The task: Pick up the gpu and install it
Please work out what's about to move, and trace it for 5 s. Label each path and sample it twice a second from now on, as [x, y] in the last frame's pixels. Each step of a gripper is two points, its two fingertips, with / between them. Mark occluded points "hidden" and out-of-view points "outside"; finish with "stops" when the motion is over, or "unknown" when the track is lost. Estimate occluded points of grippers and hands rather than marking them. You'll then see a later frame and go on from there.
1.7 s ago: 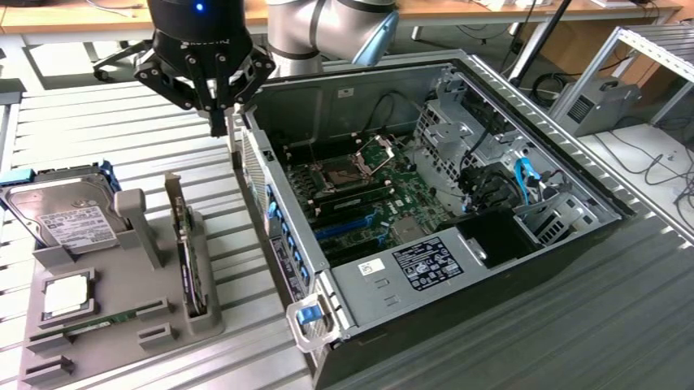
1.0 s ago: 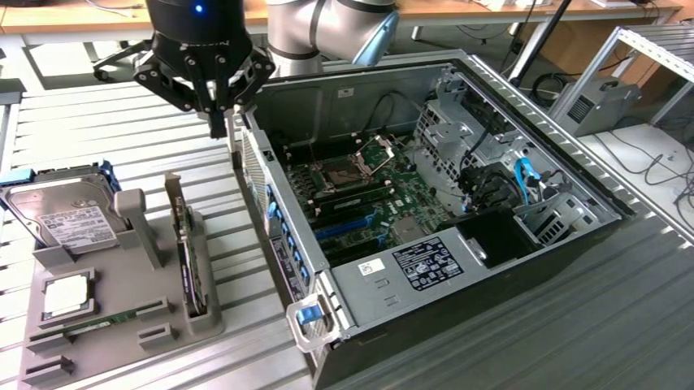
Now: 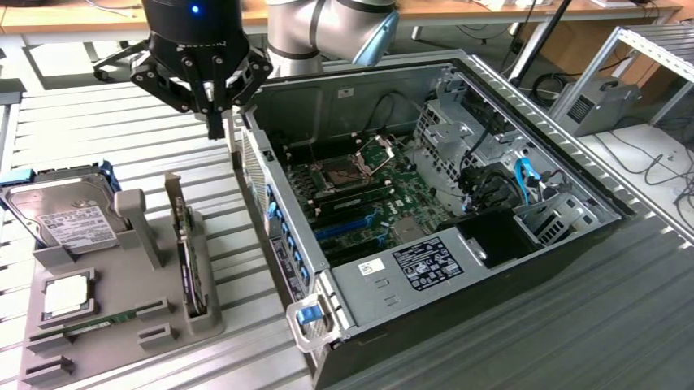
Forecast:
gripper: [217, 135]/[216, 135] [215, 135]/[215, 135] [214, 135]/[213, 135] [213, 136]/[212, 136] [212, 136]/[212, 136] [211, 136]/[211, 136] [210, 136]/[209, 136] [209, 136]/[208, 136] [207, 137]/[206, 137] stops

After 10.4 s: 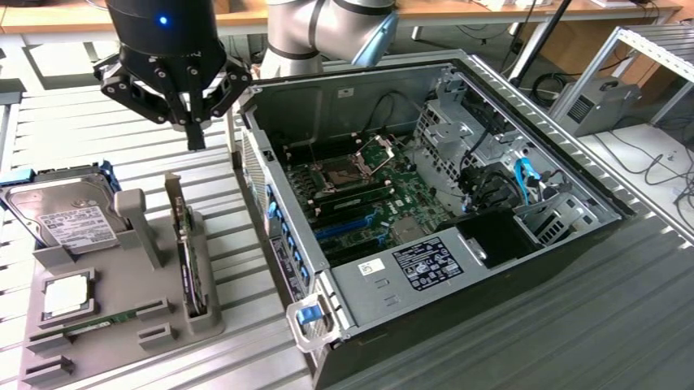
gripper: [198, 146]/[197, 146] [199, 149]/[198, 149] [199, 151]/[199, 151] [200, 152]/[199, 152] [200, 154]/[200, 154] [201, 155]/[200, 155] [201, 156]/[200, 156] [201, 158]/[201, 158] [202, 161]/[202, 161] [203, 164]/[202, 164] [204, 167]/[203, 167]

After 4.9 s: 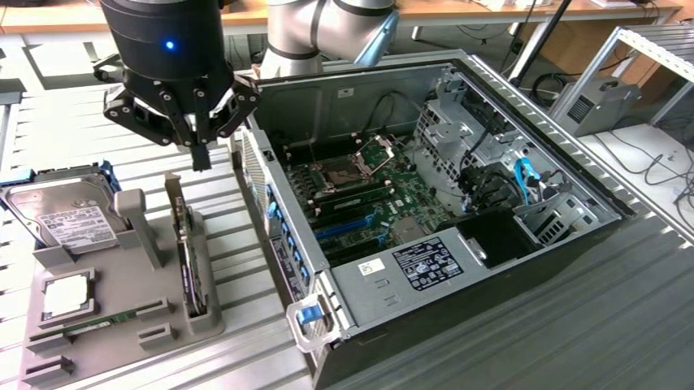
gripper: [204, 166]/[203, 166] [204, 169]/[204, 169] [204, 169]/[204, 169] [204, 169]/[204, 169] [206, 168]/[202, 169] [217, 166]/[191, 171] stops

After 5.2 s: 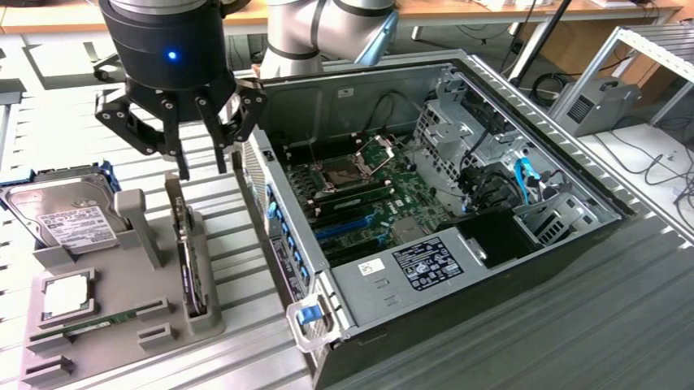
gripper: [220, 169]/[188, 174] [220, 170]/[187, 175] [219, 171]/[187, 176] [219, 172]/[187, 177] [219, 172]/[187, 178] [219, 174]/[187, 179] [219, 176]/[187, 181] [219, 177]/[188, 183] [219, 178]/[188, 183] stops

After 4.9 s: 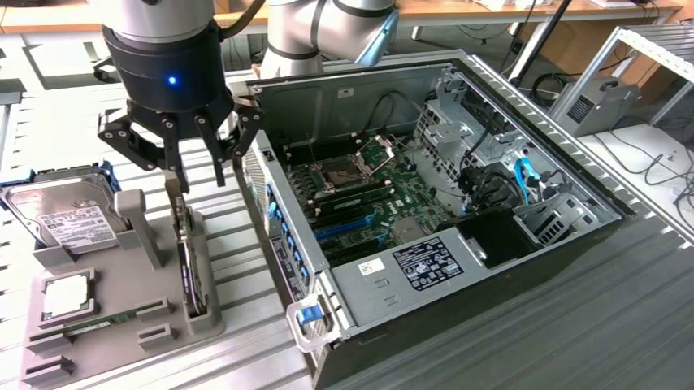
gripper: [219, 182]/[188, 188] [219, 185]/[188, 191] [219, 188]/[187, 194] [217, 192]/[186, 198] [215, 193]/[184, 199] [214, 194]/[183, 200] [214, 195]/[183, 201] [215, 196]/[183, 202] [215, 197]/[183, 203] [215, 199]/[184, 205] [212, 205]/[181, 211]

